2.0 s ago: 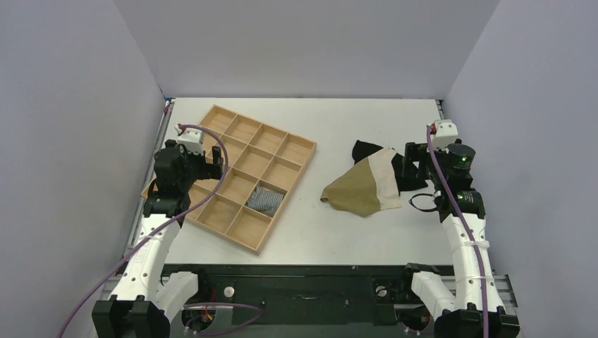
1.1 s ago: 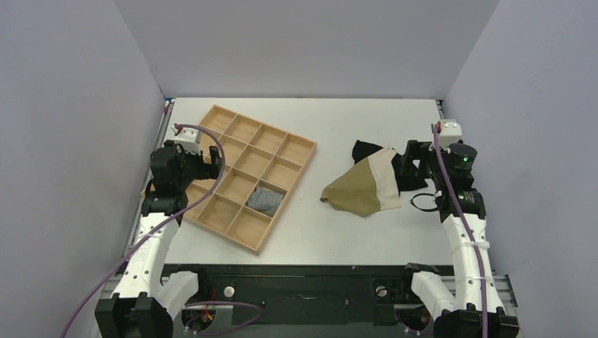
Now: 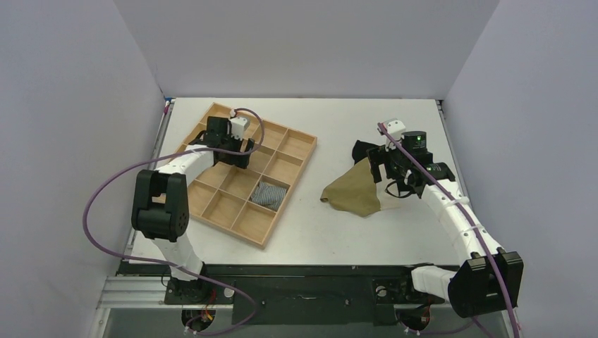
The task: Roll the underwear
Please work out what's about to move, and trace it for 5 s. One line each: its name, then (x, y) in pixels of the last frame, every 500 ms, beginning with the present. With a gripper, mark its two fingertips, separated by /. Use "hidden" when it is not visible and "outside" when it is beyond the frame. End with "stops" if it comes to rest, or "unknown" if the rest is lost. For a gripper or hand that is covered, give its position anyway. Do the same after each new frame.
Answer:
wooden compartment tray: (235, 173) (235, 173) (223, 169) (220, 150) stops
rolled grey striped underwear: (268, 194) (268, 194) (264, 184) (267, 157) (262, 153) stops
olive underwear with cream waistband: (365, 186) (365, 186) (365, 186) (365, 186) (365, 186) (369, 185) (387, 180) (396, 178) (399, 173) (401, 168) (404, 163)
black underwear: (391, 165) (391, 165) (391, 165) (391, 165) (391, 165) (391, 164) (397, 157) (400, 155) (399, 153) (398, 150) (397, 147)
robot's left gripper: (229, 157)/(248, 164) (241, 157)/(246, 158) (229, 157)/(229, 157) (226, 138)/(226, 138) (222, 135)/(222, 135) (215, 138)/(232, 138) (214, 136)/(233, 137) (211, 138)/(232, 140) (215, 152)/(237, 155) stops
robot's right gripper: (372, 171)/(395, 163) (372, 172)/(394, 165) (372, 172)/(395, 165) (372, 178)/(394, 169) (380, 190)/(400, 181) (380, 187)/(398, 180) (411, 168)/(417, 167) (416, 166)/(429, 166) (399, 208)/(418, 202) (417, 188)/(417, 188) (424, 163)/(424, 163)

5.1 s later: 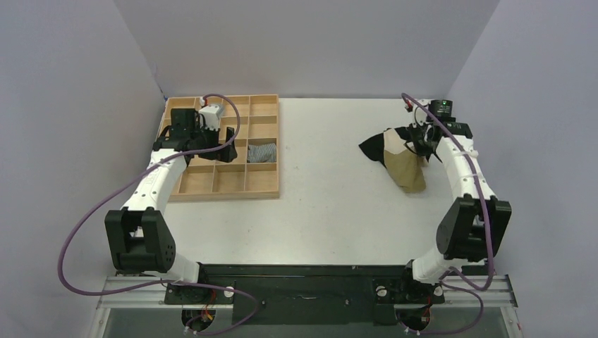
olive underwear with cream waistband: (405, 162) (393, 168) (382, 175) (371, 182) (360, 189) (349, 195) (337, 202) (326, 209) stops
robot's left gripper: (214, 151)/(237, 156) (212, 150)/(235, 155) (214, 150)/(237, 156) (286, 180)/(298, 199) (306, 202)/(315, 224) (302, 205)/(306, 214) (294, 199)/(295, 201) (286, 190)/(297, 207) (297, 195)/(306, 210) (309, 205)/(309, 205) (314, 195)/(315, 196)
robot's right gripper: (417, 152)/(417, 152) (349, 167)/(349, 167) (331, 193)/(340, 180) (360, 177)/(372, 172) (376, 169)/(388, 167) (390, 158)/(402, 158) (360, 163)/(372, 159) (335, 172)/(346, 167) (325, 174)/(329, 173) (332, 171)/(332, 171) (357, 165)/(357, 165)

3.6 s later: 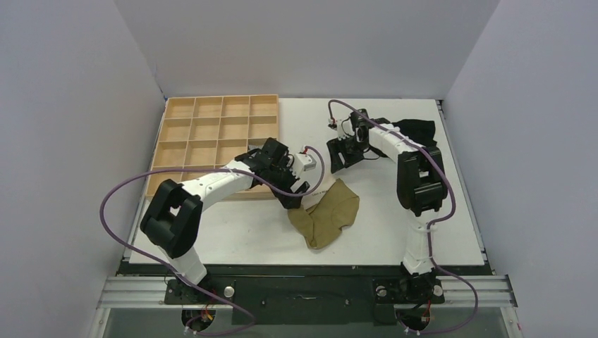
olive underwear with cream waistband: (324, 210) (326, 209) (328, 208) (330, 207) (332, 206) (334, 205) (336, 204) (337, 203) (339, 202) stops
robot's left gripper: (288, 190)/(299, 207) (300, 197)/(308, 209) (309, 205)/(309, 205) (315, 196)/(315, 197) (316, 193)/(317, 194) (316, 180)/(326, 187) (312, 177)/(321, 182) (309, 173)/(321, 181) (301, 170)/(313, 179) (291, 168)/(304, 177) (287, 167)/(301, 177)
robot's right gripper: (331, 172)/(342, 168) (326, 174)/(328, 173) (337, 169)/(337, 169) (361, 165)/(361, 165) (371, 163)/(371, 163) (375, 162)/(383, 161) (374, 176)/(385, 175) (378, 199)/(388, 195) (387, 205)/(397, 200) (380, 187)/(390, 184) (381, 195)/(391, 192)

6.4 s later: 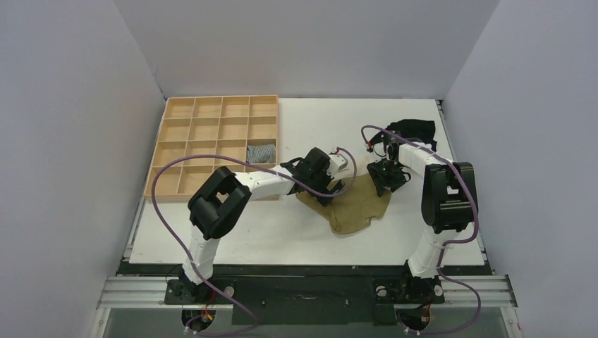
olive underwear with cream waistband: (349, 197) (348, 199) (348, 200) (347, 202) (347, 204) (346, 206) (346, 207) (345, 209) (345, 211) stops
robot's left gripper: (315, 184)/(331, 200) (309, 195)/(321, 216) (308, 210)/(314, 233) (309, 210)/(312, 230) (312, 215)/(316, 234) (305, 212)/(312, 232) (301, 199)/(311, 218) (300, 184)/(313, 203) (301, 186)/(312, 209) (307, 197)/(316, 219) (301, 193)/(313, 213)
robot's right gripper: (380, 196)/(389, 193) (384, 195)/(393, 192) (385, 194)/(394, 191) (385, 188)/(394, 184) (380, 201)/(388, 196) (370, 172)/(379, 167) (373, 170)/(382, 164) (370, 205)/(378, 198) (373, 208)/(380, 201) (375, 210)/(383, 201) (368, 206)/(376, 198)

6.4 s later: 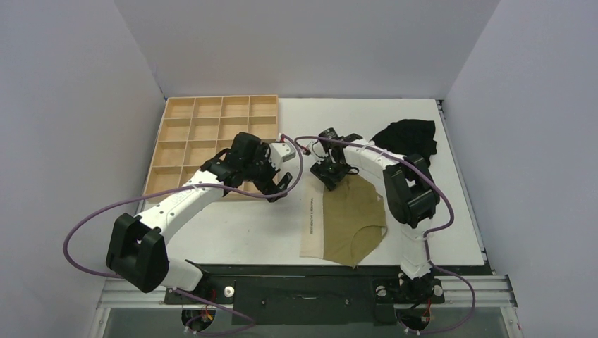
olive underwear with cream waistband: (343, 219) (343, 218) (343, 216) (343, 215) (342, 208) (343, 206) stops
robot's left gripper: (273, 175)/(287, 194) (270, 175)/(285, 194) (269, 175)/(284, 193) (269, 174)/(284, 193) (267, 173)/(282, 192) (270, 174)/(284, 194) (303, 223)/(302, 247) (305, 233)/(303, 244) (307, 235)/(307, 235) (314, 223)/(314, 223) (310, 226)/(310, 226)
robot's right gripper: (330, 189)/(338, 181) (344, 174)/(353, 167) (336, 177)/(345, 171) (340, 173)/(349, 166) (336, 163)/(345, 157) (342, 165)/(351, 158) (375, 192)/(386, 185) (380, 201)/(390, 195) (378, 209)/(387, 201) (373, 223)/(379, 213) (352, 244)/(353, 232)

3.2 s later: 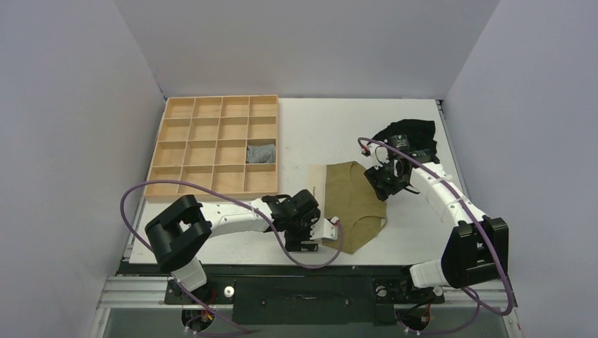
robot's left gripper: (303, 230)/(301, 249) (305, 238)/(305, 239) (306, 226)/(306, 226) (311, 226)/(311, 226) (311, 226)/(311, 226) (311, 226)/(311, 226) (311, 226)/(311, 226) (306, 232)/(306, 232) (305, 231)/(305, 231) (308, 210)/(308, 210) (319, 200)/(319, 200)
robot's right gripper: (379, 198)/(389, 191) (380, 201)/(390, 195) (377, 214)/(384, 206) (363, 235)/(367, 223) (346, 252)/(346, 240) (344, 255)/(343, 245) (346, 253)/(346, 250) (347, 254)/(347, 254) (349, 240)/(349, 240) (355, 229)/(355, 224) (342, 235)/(345, 222)

